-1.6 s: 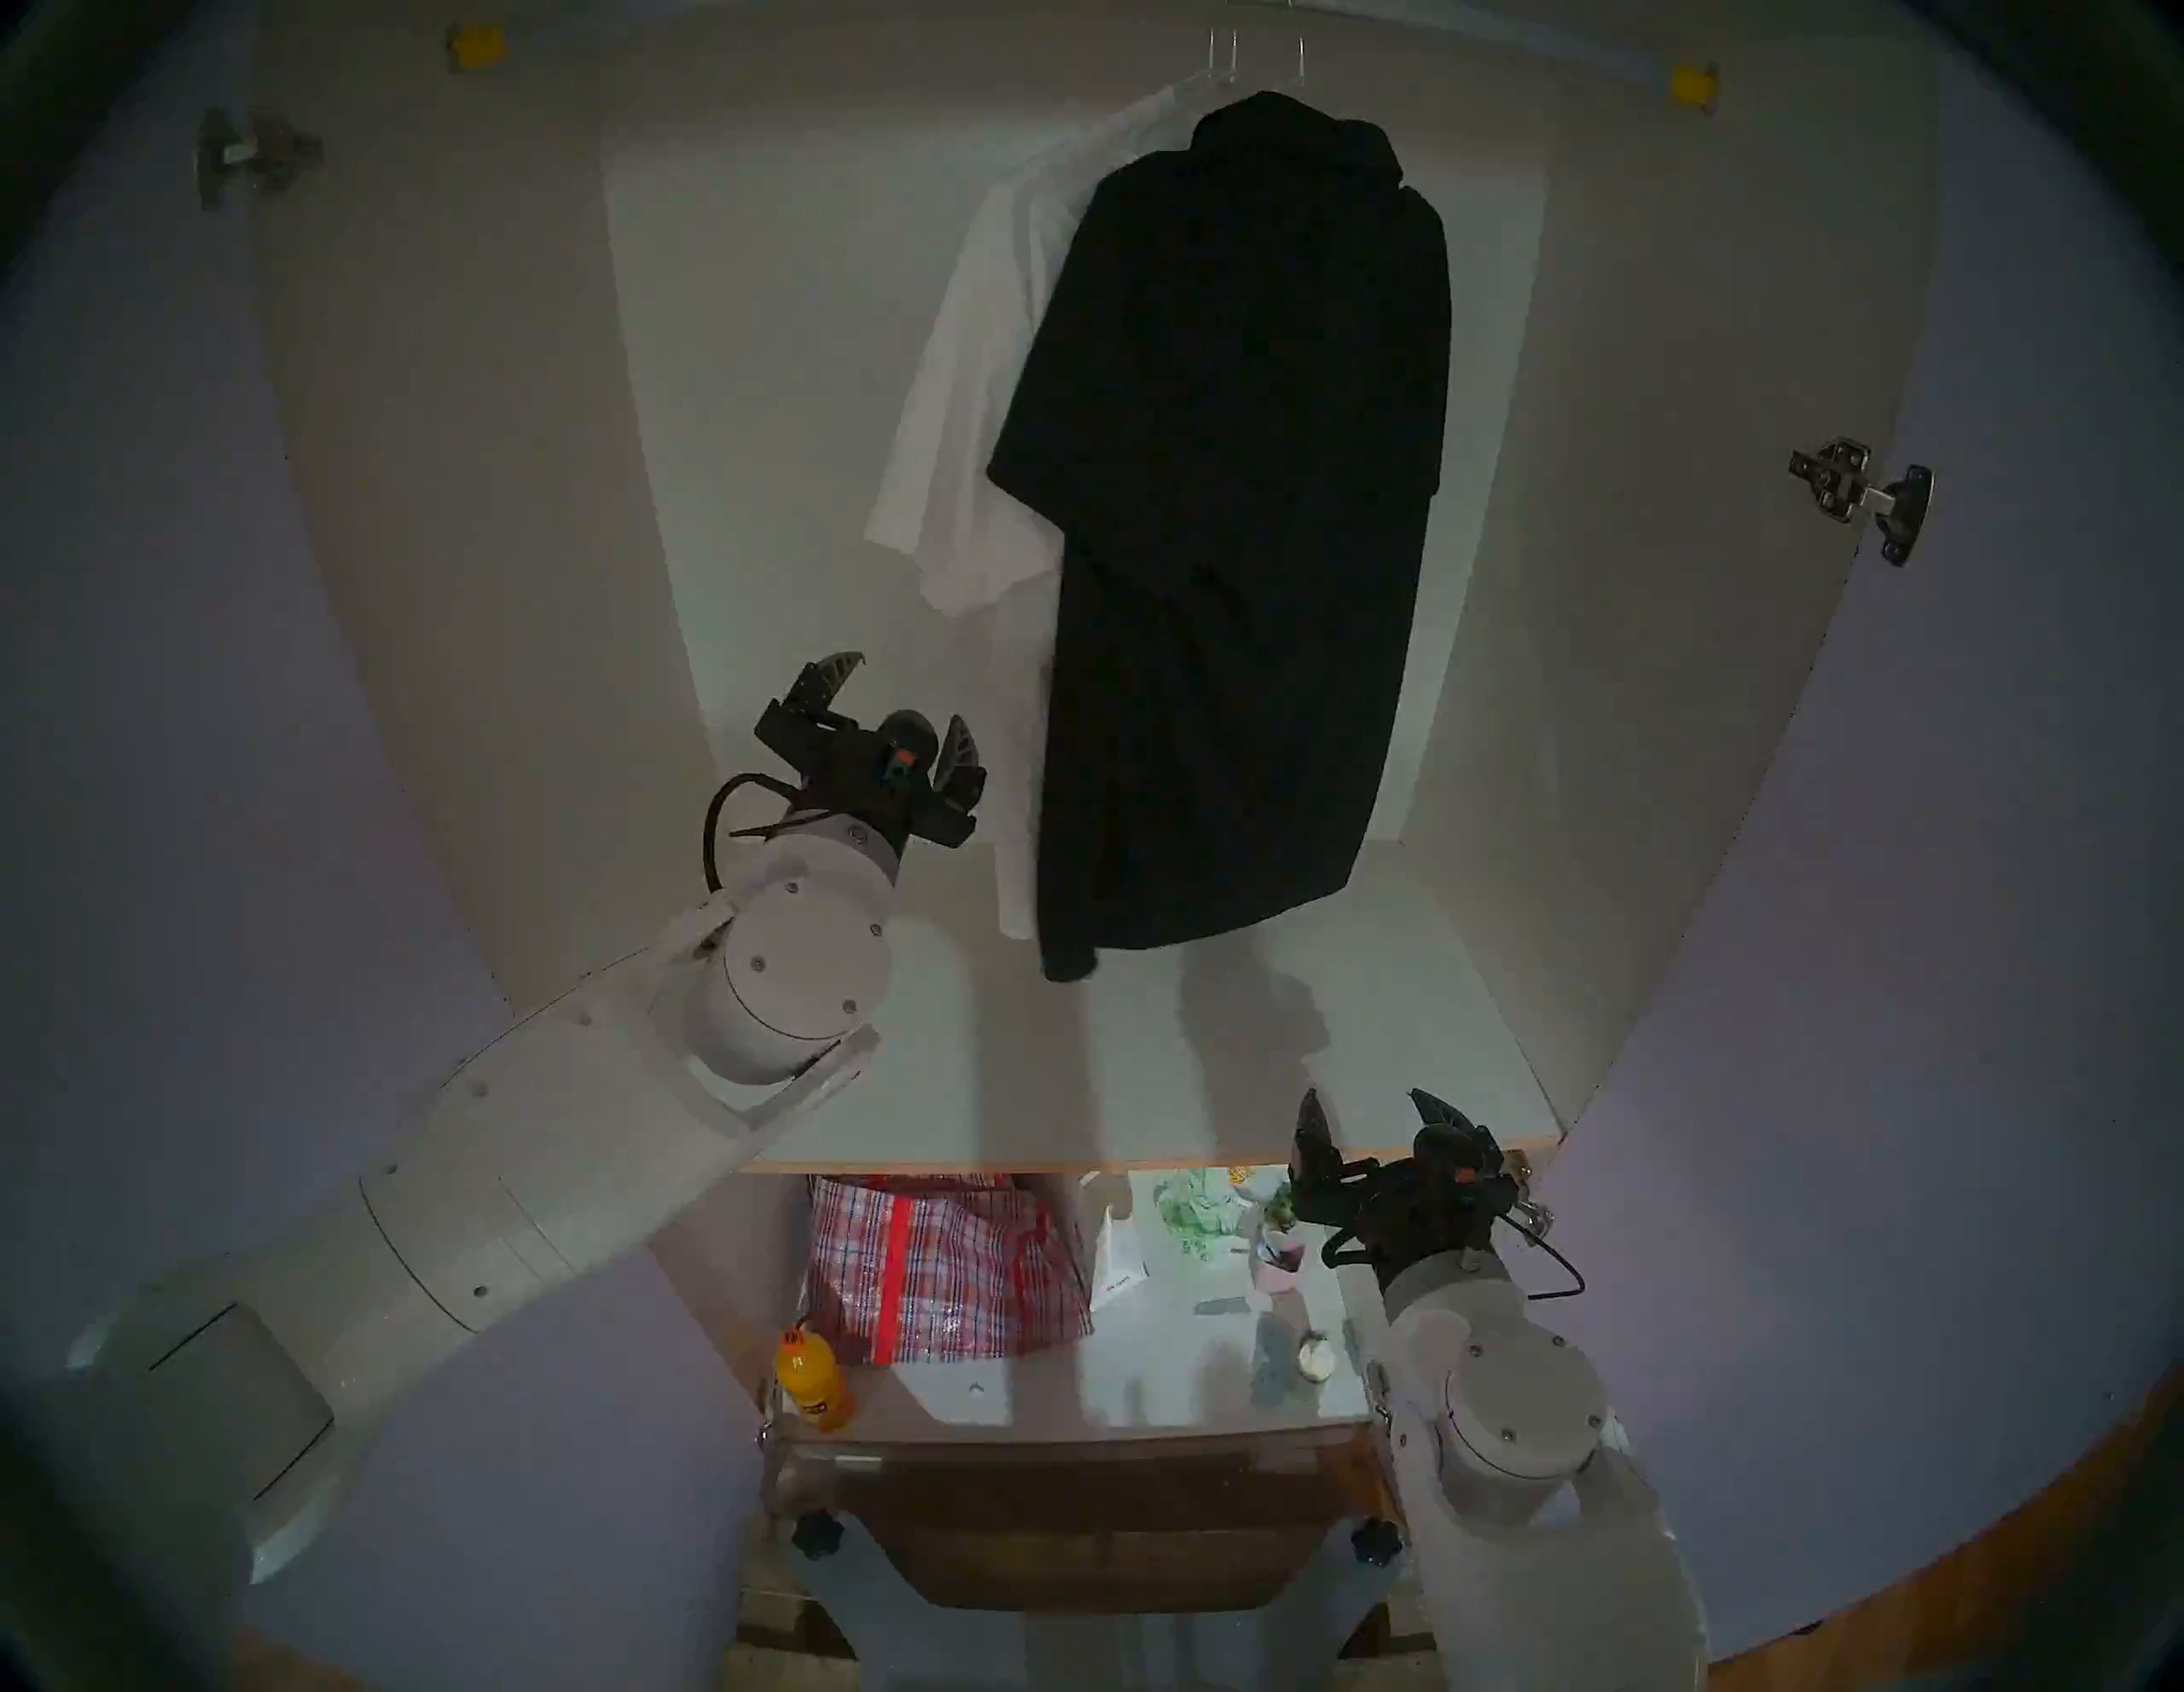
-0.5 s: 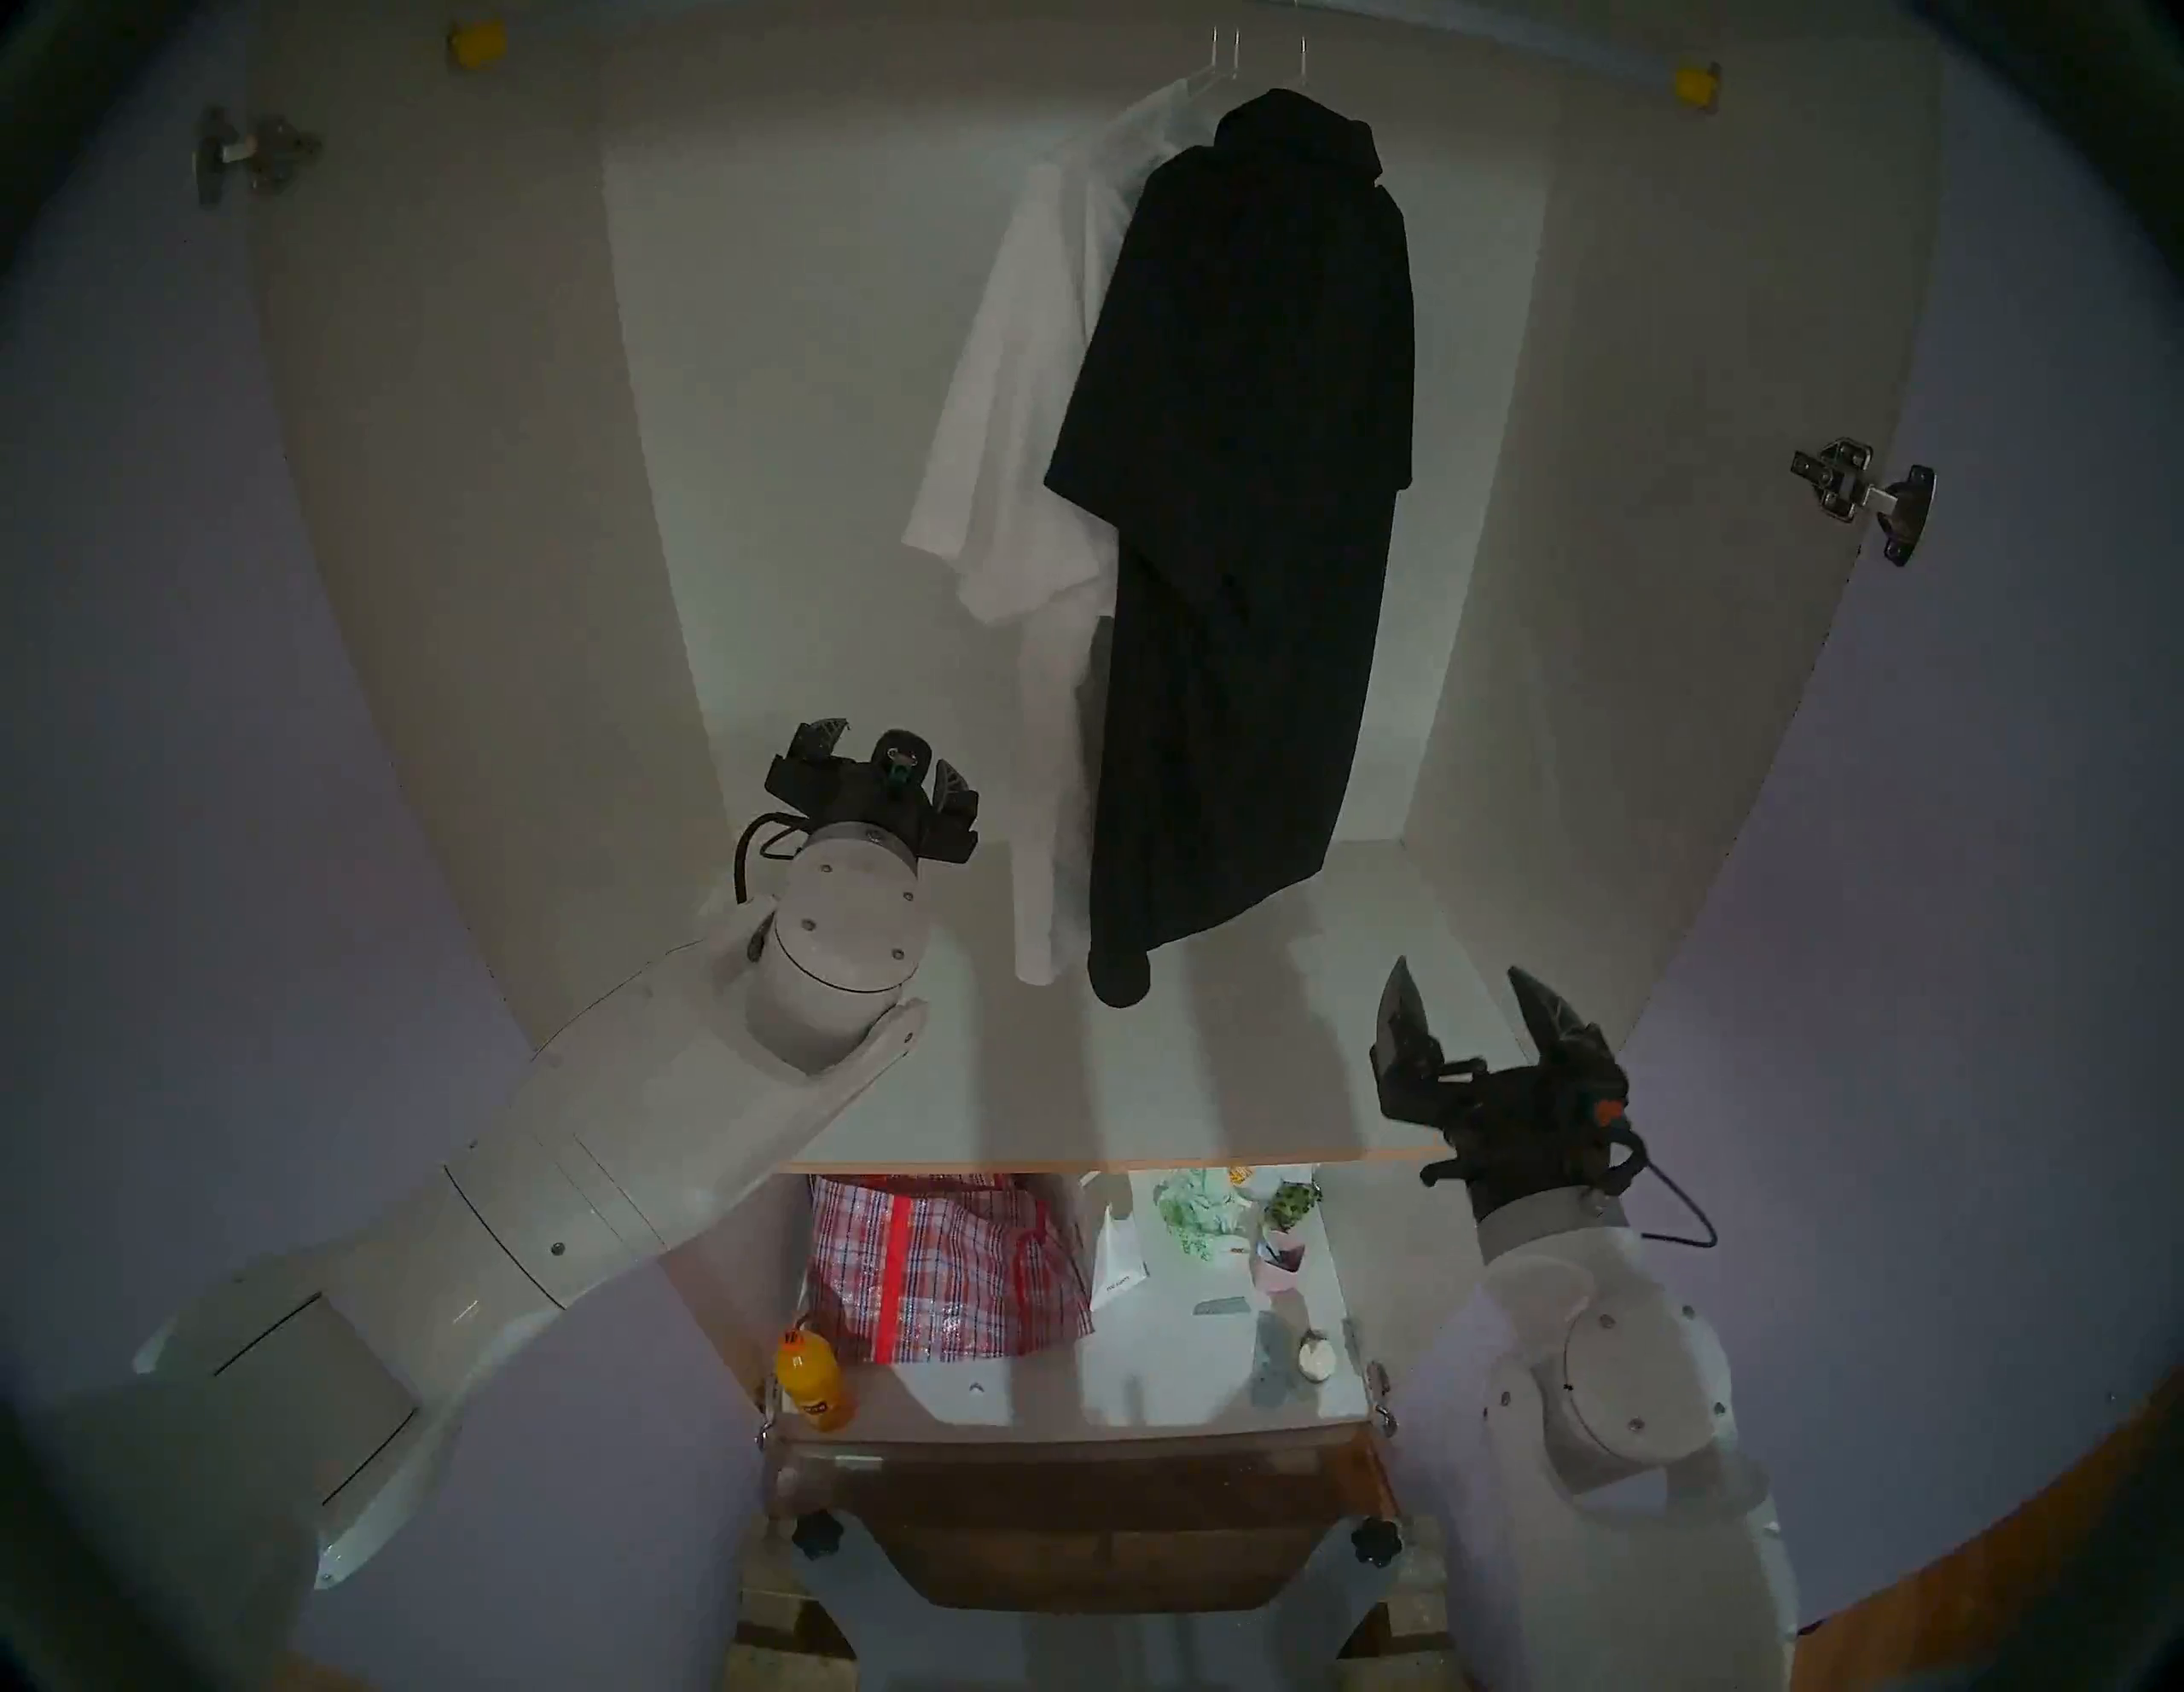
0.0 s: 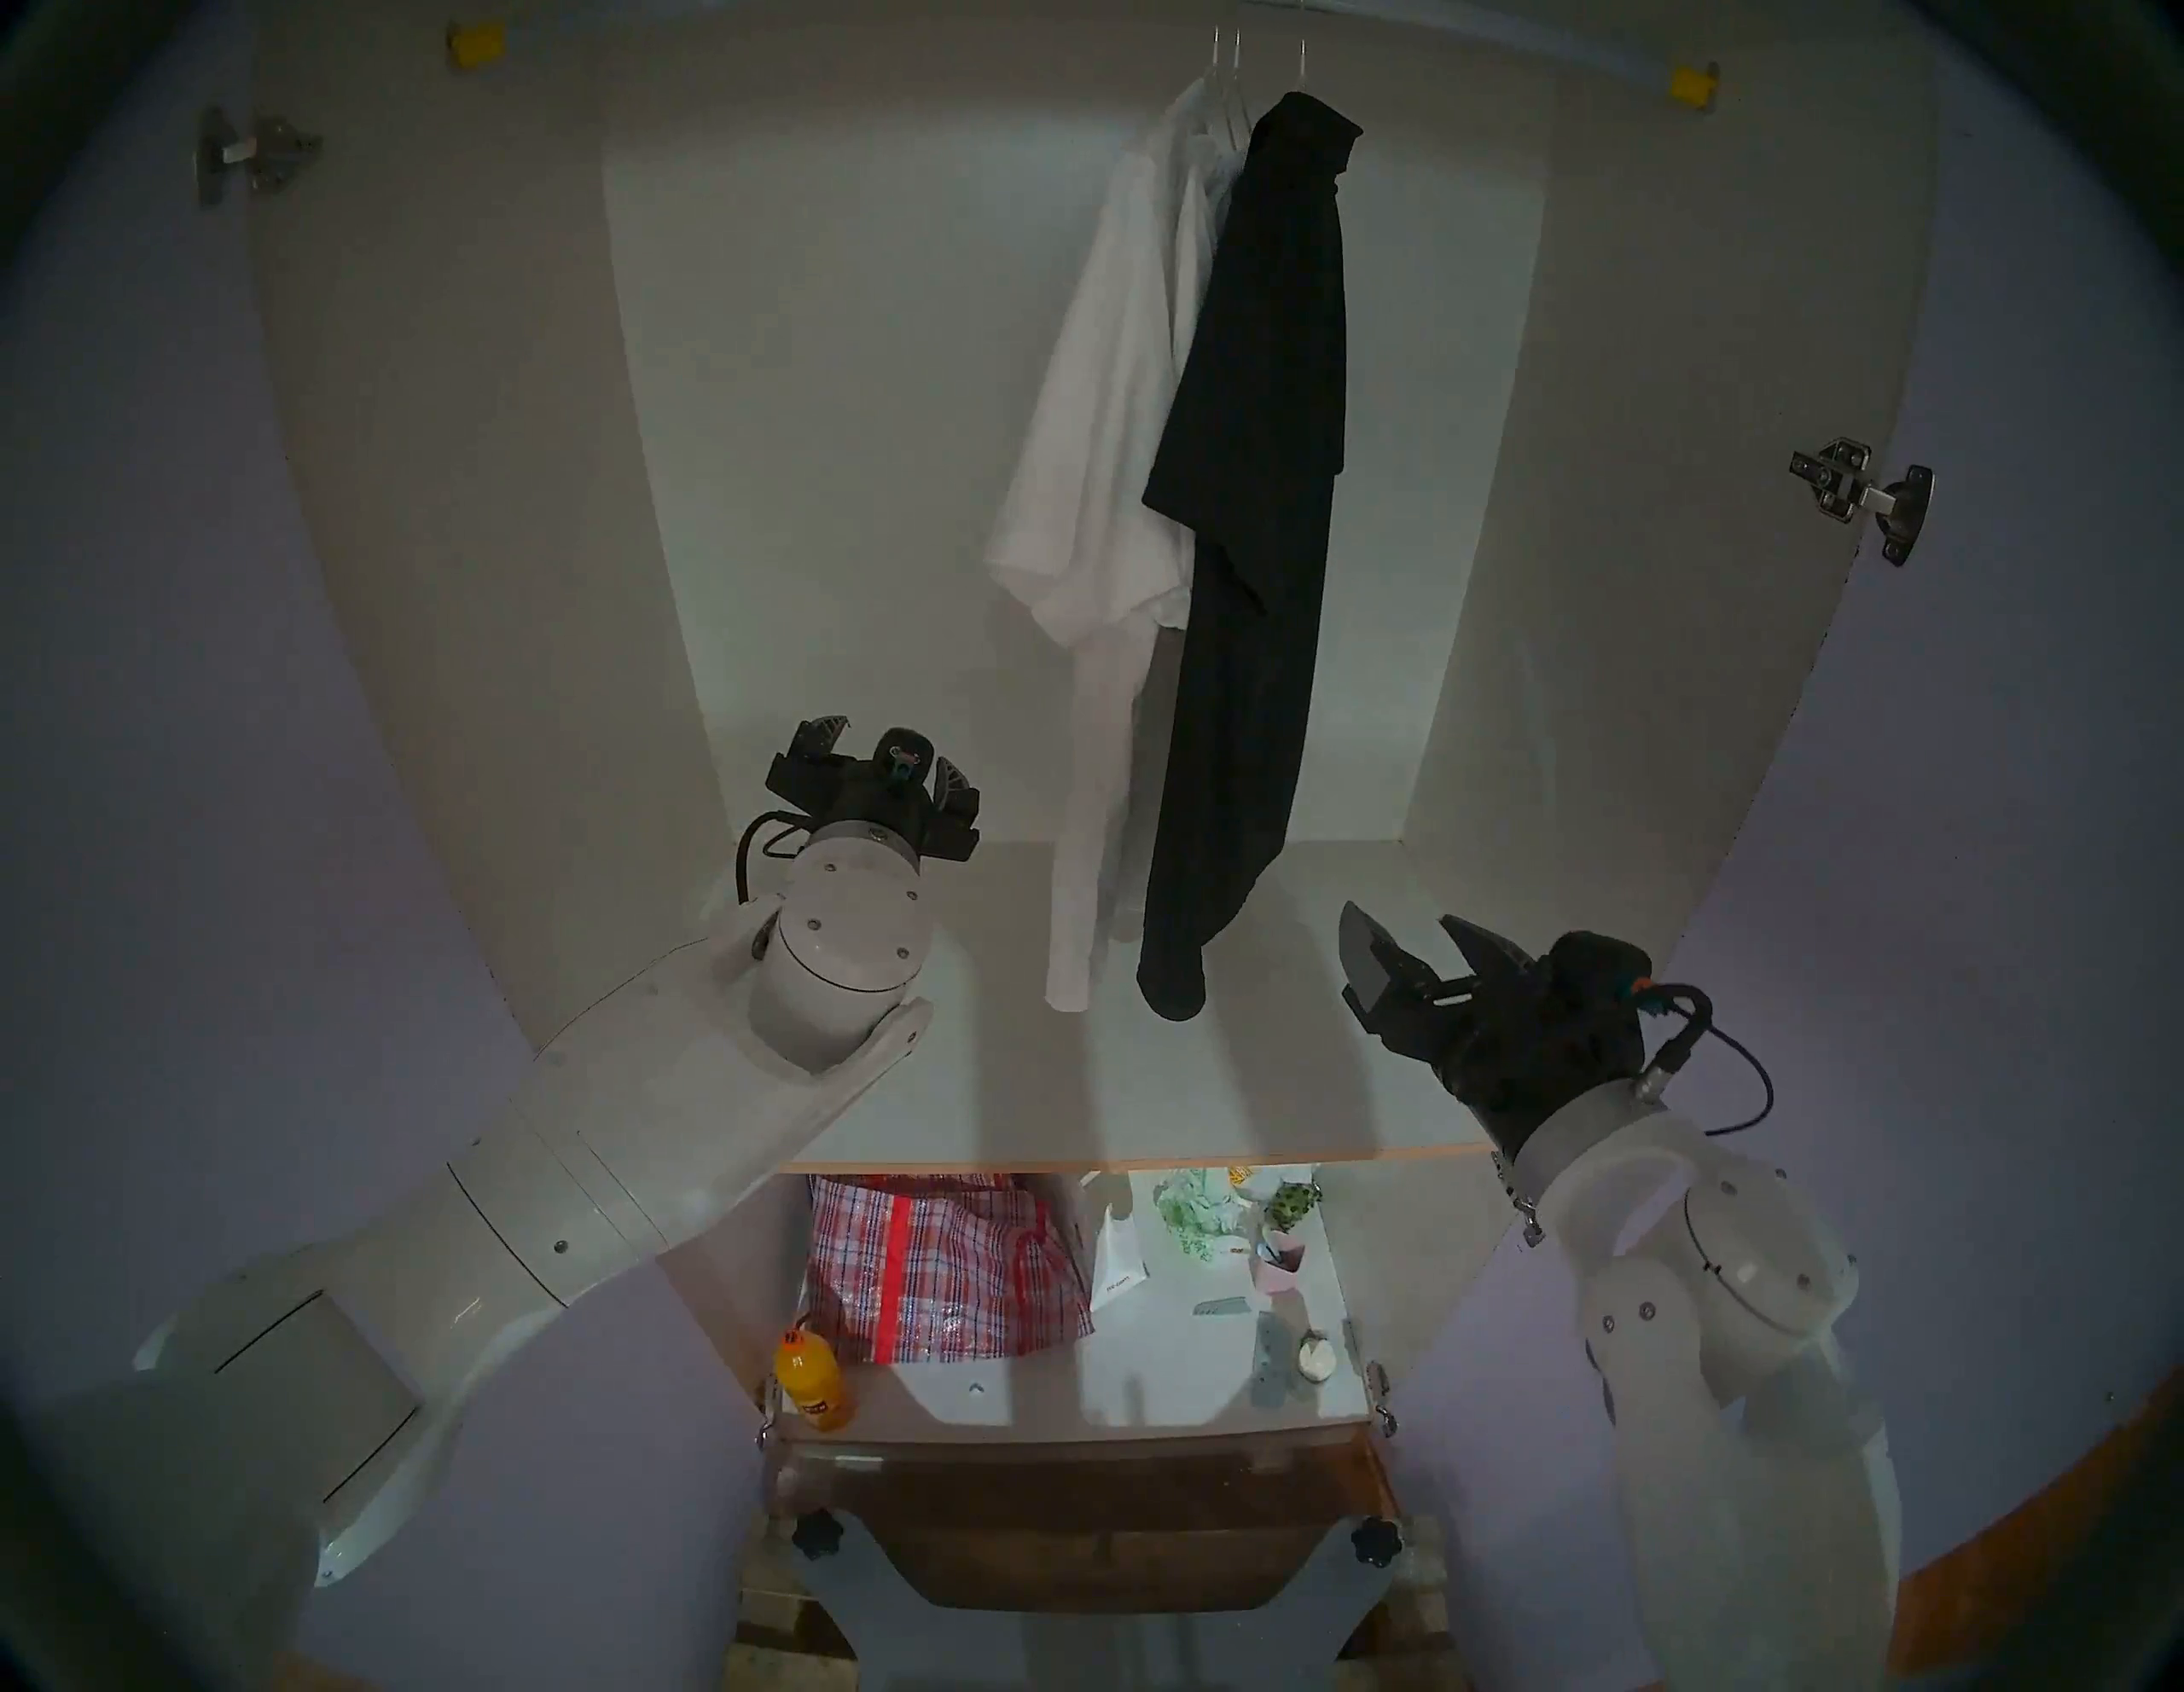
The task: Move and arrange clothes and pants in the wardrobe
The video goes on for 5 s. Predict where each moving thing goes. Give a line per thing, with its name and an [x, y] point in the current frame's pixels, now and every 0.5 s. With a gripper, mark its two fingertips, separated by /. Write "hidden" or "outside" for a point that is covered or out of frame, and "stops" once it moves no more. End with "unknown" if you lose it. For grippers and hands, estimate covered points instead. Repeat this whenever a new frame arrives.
white T-shirt: [1119, 512] [1155, 512] [1190, 512] [1203, 512] [1195, 512] [1193, 512] [1187, 512] [1179, 512] [1194, 512] [1213, 512] [1212, 512]
white garment: [1167, 498] [1203, 500] [1238, 501] [1254, 502] [1248, 502] [1244, 502] [1238, 502] [1229, 502] [1241, 502] [1260, 502] [1263, 502]
black shirt: [1249, 529] [1279, 533] [1309, 537] [1323, 539] [1314, 539] [1305, 539] [1296, 539] [1286, 539] [1295, 539] [1329, 533] [1342, 532]
robot's right gripper: [1441, 925]/[1348, 912] [1383, 826]/[1291, 819] [1369, 836]/[1276, 827] [1341, 818]/[1245, 820] [1248, 770]/[1157, 781] [1174, 767]/[1082, 780] [1096, 688]/[1005, 699] [1057, 671]/[969, 679] [1168, 643]/[1072, 640] [1043, 699]/[955, 712] [1058, 660]/[977, 678]

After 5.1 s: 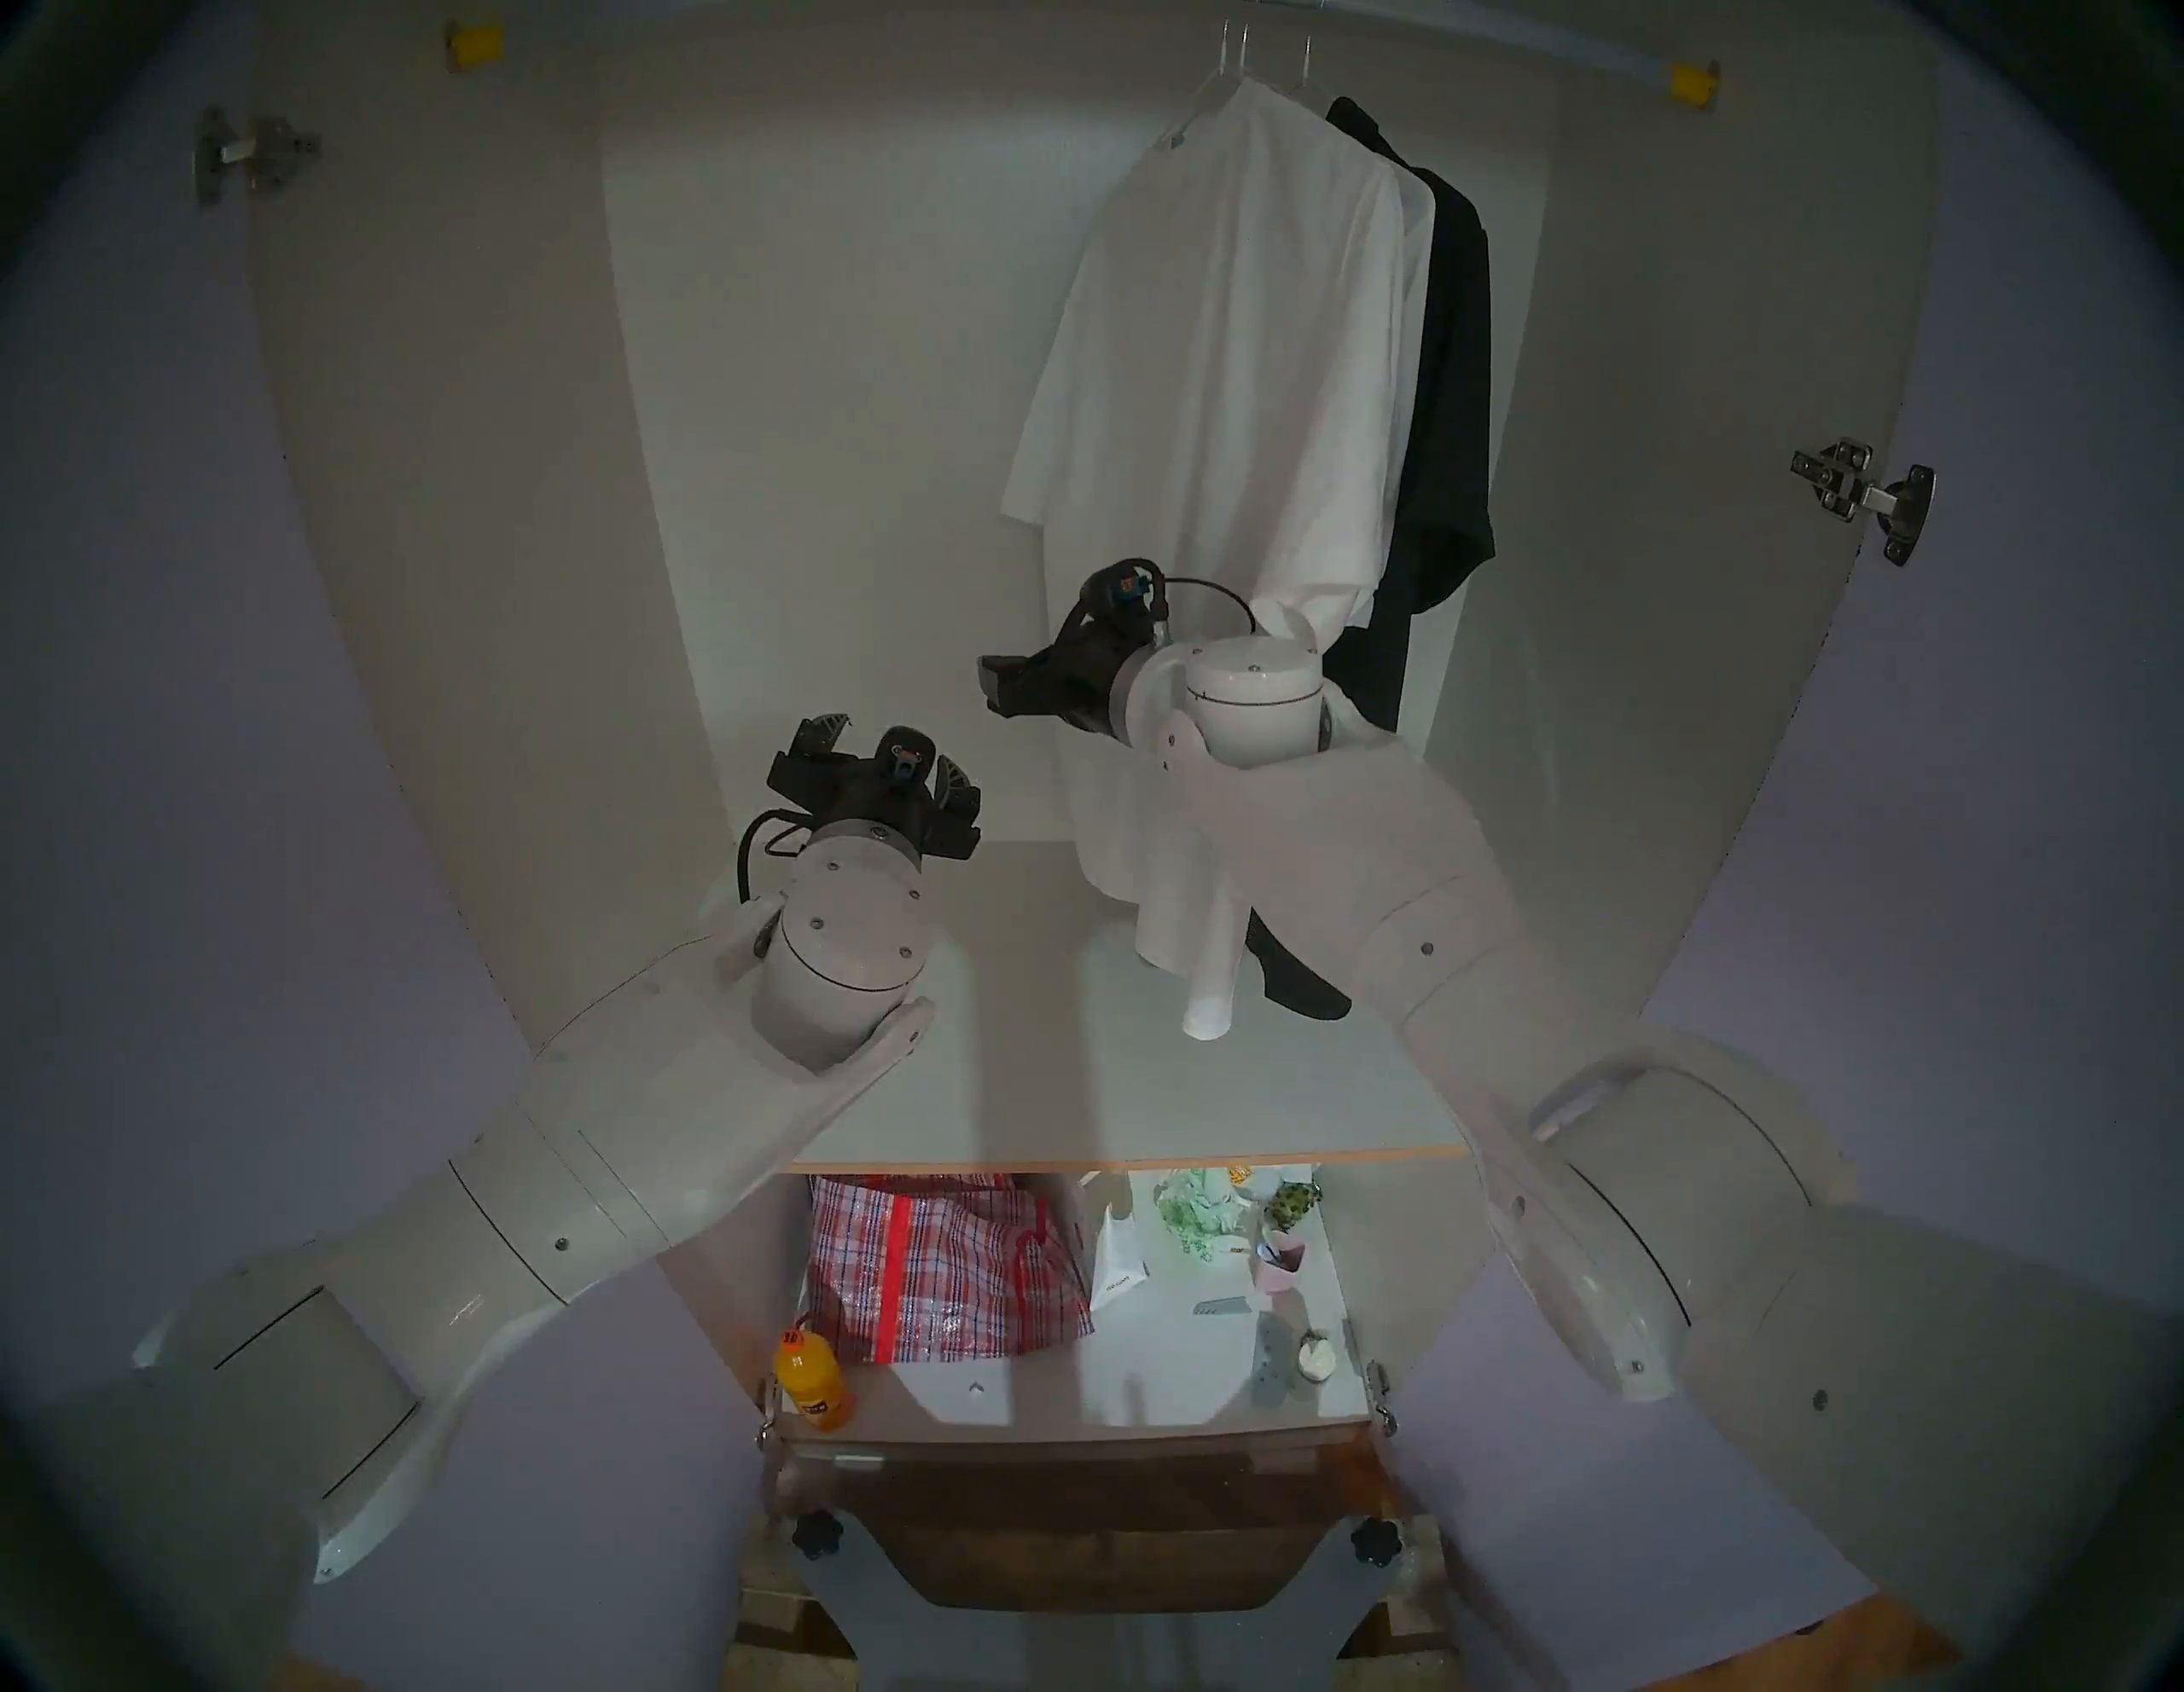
white T-shirt: [1211, 512] [1268, 495] [1325, 478] [1382, 461] [1436, 474] [1490, 487] [1493, 501] [1421, 516] [1447, 534] [1453, 535] [1431, 522]
black shirt: [1344, 532] [1385, 525] [1426, 518] [1467, 512] [1520, 525] [1572, 538] [1588, 542] [1547, 531] stops
robot's right gripper: [1059, 645]/[979, 663] [1046, 628]/[968, 648] [1170, 582]/[1091, 604] [1454, 560]/[1370, 574] [1625, 566]/[1560, 569] [1632, 574]/[1557, 559] [1506, 573]/[1431, 547] [1225, 586]/[1157, 593] [1232, 481]/[1158, 497] [1373, 363]/[1285, 366] [1507, 299]/[1413, 300]

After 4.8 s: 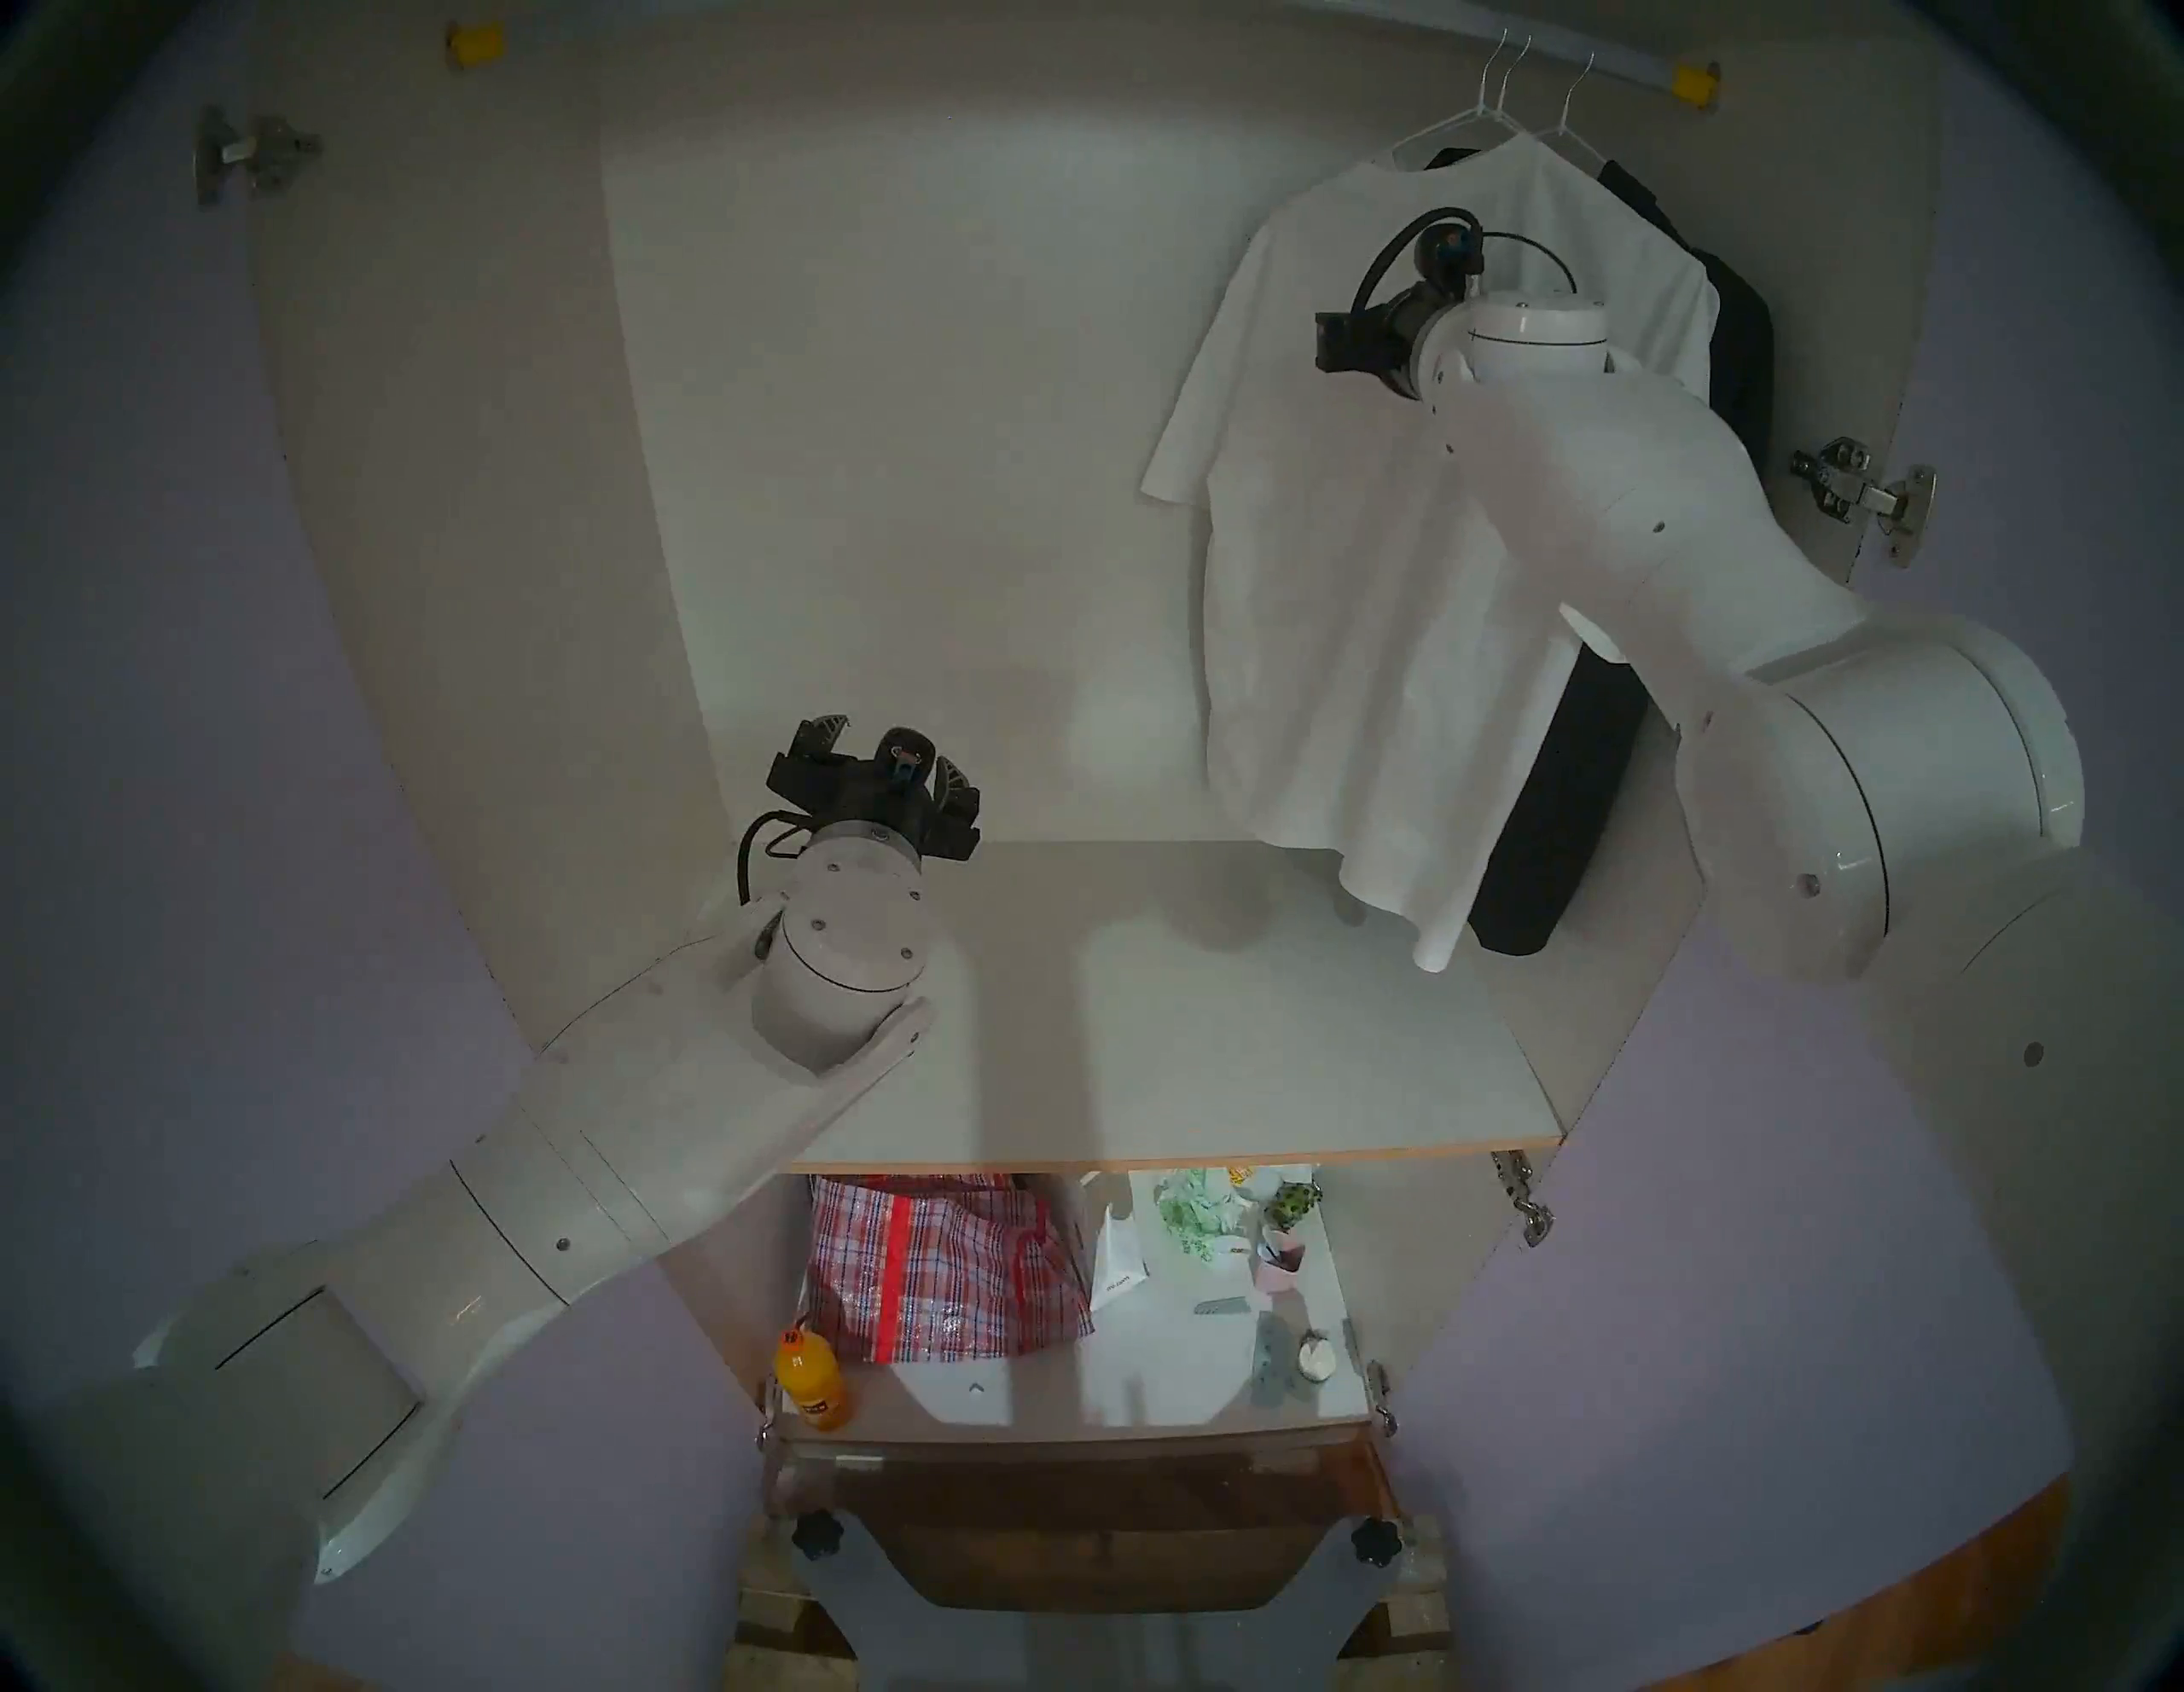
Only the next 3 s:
white T-shirt: [1416, 519] [1453, 528] [1489, 537] [1525, 546] stops
black shirt: [1546, 539] [1573, 550] [1600, 562] [1628, 573] stops
robot's right gripper: [1425, 317]/[1334, 321] [1629, 302]/[1533, 296] [1407, 330]/[1318, 332] [1311, 391]/[1223, 406] [1287, 598]/[1202, 630] [1320, 738]/[1231, 740] [1309, 840]/[1225, 820]

